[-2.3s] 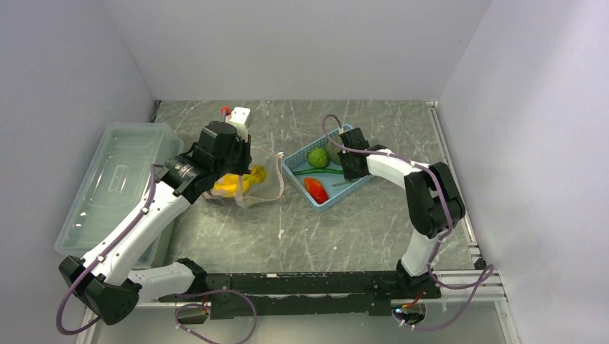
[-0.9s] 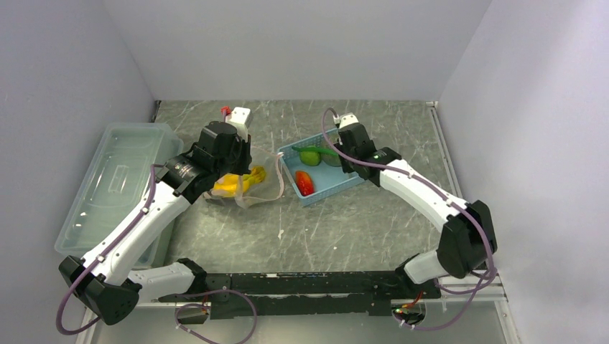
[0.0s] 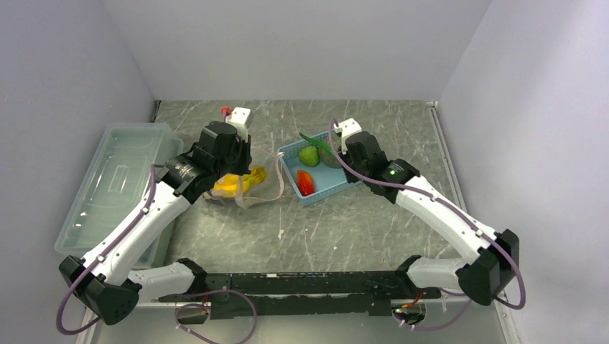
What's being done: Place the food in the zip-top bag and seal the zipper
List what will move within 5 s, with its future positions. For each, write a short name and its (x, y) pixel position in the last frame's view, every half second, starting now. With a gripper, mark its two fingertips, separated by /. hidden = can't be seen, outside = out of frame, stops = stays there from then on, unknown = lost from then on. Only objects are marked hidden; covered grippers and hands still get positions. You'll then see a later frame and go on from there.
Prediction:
long green chili pepper: (320, 144) (320, 147) (307, 162) (292, 180) (276, 196) (260, 189) (257, 186) (255, 187) (255, 181) (251, 181) (242, 191)
robot's right gripper: (348, 167)/(348, 167) (351, 171)/(351, 171) (352, 191)/(352, 190) (335, 201)/(336, 201) (309, 202)/(310, 202) (290, 187)/(290, 187) (300, 180)/(300, 180) (298, 185)/(298, 184) (305, 182)/(306, 182) (292, 184)/(292, 183) (270, 196)/(272, 193)

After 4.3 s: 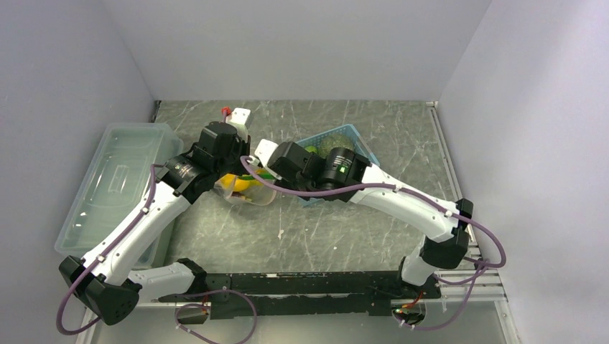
long green chili pepper: (255, 178) (246, 187) (238, 193) (235, 194) stops
robot's right gripper: (300, 182)/(301, 182) (278, 190)/(278, 190) (261, 205)/(266, 196) (285, 186)/(295, 174) (330, 166)/(345, 158) (344, 170)/(358, 165) (344, 172)/(357, 168) (344, 174)/(357, 170) (341, 171)/(353, 167) (346, 170)/(348, 170) (349, 169)/(349, 169)

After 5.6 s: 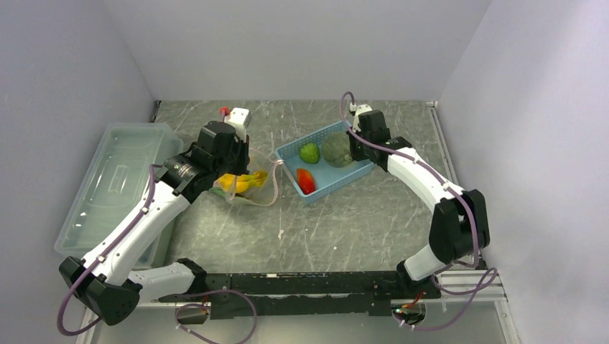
netted green melon with stem: (338, 149) (335, 161) (331, 164) (331, 164) (331, 164) (331, 164) (335, 163) (342, 153) (325, 157) (299, 171) (276, 179)
robot's right gripper: (353, 152)/(353, 152) (355, 148)/(359, 147) (359, 163)/(375, 162) (360, 167)/(380, 167) (358, 163)/(373, 164) (365, 161)/(368, 161) (368, 150)/(369, 150) (371, 132)/(372, 132) (349, 125)/(350, 125) (319, 127)/(320, 127) (288, 131)/(289, 131)

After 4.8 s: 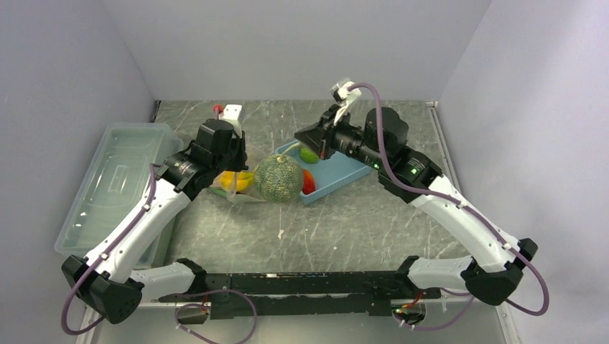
netted green melon with stem: (279, 179) (269, 180) (261, 182) (257, 182) (255, 182) (250, 185) (248, 187) (252, 187) stops
robot's right gripper: (296, 133)/(297, 132) (277, 132)/(277, 131) (270, 136)/(271, 135) (269, 145)/(270, 145) (261, 154)/(262, 154) (249, 168)/(250, 168) (249, 180)/(249, 180) (244, 177)/(255, 173) (264, 165)/(281, 159) (277, 184)/(289, 179) (279, 193)/(281, 193)

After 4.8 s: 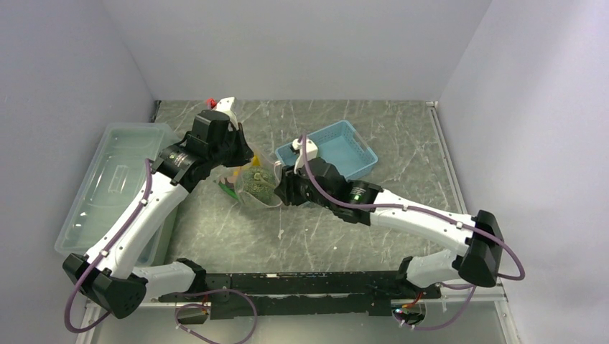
long green chili pepper: (234, 195) (238, 197) (251, 193) (259, 184) (254, 178) (246, 165) hidden (258, 188) (276, 196) (257, 188) (245, 188)
netted green melon with stem: (256, 186) (255, 183) (258, 170) (261, 155) (258, 146) (249, 134) (262, 189) (260, 156) (261, 177) (254, 156) (246, 161)
small round green fruit: hidden (309, 153) hidden hidden hidden (309, 153) (314, 149) (319, 150) (320, 148) (321, 150) hidden
clear zip-top bag: (251, 181) (252, 177) (257, 162) (259, 148) (257, 142) (251, 130) (263, 175) (260, 151) (265, 172) (257, 155) (250, 157)
yellow banana bunch: (245, 169) (247, 169) (255, 163) (261, 155) (261, 152) (255, 142) (257, 139) (267, 165) (272, 160) (264, 161) (255, 166)
red-orange oblong fruit: hidden hidden hidden (305, 181) (305, 181) (305, 181) hidden (322, 172) hidden (323, 174) (323, 174)
robot's left gripper: (253, 153)/(253, 153) (251, 152)/(251, 152) (240, 143)/(240, 143) (239, 151)/(239, 151) (237, 146)/(237, 146) (232, 113)/(232, 113) (246, 191)/(246, 191) (236, 124)/(236, 124) (242, 170)/(242, 170) (237, 132)/(237, 132) (225, 133)/(225, 133)
robot's right gripper: (276, 190)/(284, 186) (280, 189)/(280, 189) (284, 163)/(284, 163) (279, 148)/(279, 148) (284, 142)/(284, 142) (280, 119)/(280, 119) (280, 193)/(280, 193) (280, 132)/(280, 132) (280, 175)/(280, 175) (281, 141)/(281, 141) (276, 145)/(276, 145)

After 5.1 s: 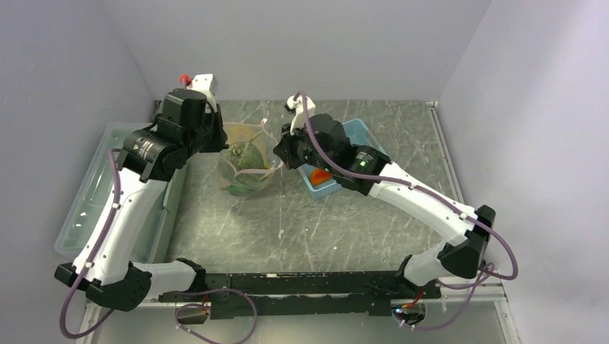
long green chili pepper: (244, 188) (244, 201) (244, 202) (244, 203) (244, 204) (244, 205) (244, 205) (242, 204) (240, 203) stops
netted green melon with stem: (245, 163) (245, 176) (247, 177) (250, 179) stops
small round green fruit: hidden hidden (322, 150) (322, 150) (322, 150) (322, 150) (322, 150) (324, 149) (328, 147) (325, 138) (299, 150)
clear zip-top bag: (248, 159) (250, 171) (253, 173) (256, 175) stops
yellow banana bunch: (254, 166) (255, 181) stops
robot's left gripper: (226, 136)/(226, 136) (233, 147)/(233, 147) (237, 148)/(237, 148) (243, 150)/(243, 150) (248, 154)/(248, 154) stops
robot's right gripper: (275, 149)/(275, 149) (274, 162)/(280, 158) (299, 139)/(316, 133) (320, 131)/(342, 127) (317, 144)/(339, 141) (312, 144)/(333, 142) (312, 147)/(333, 145) (314, 148)/(330, 146) (320, 148)/(337, 145) (320, 135)/(338, 132) (296, 153)/(311, 141)

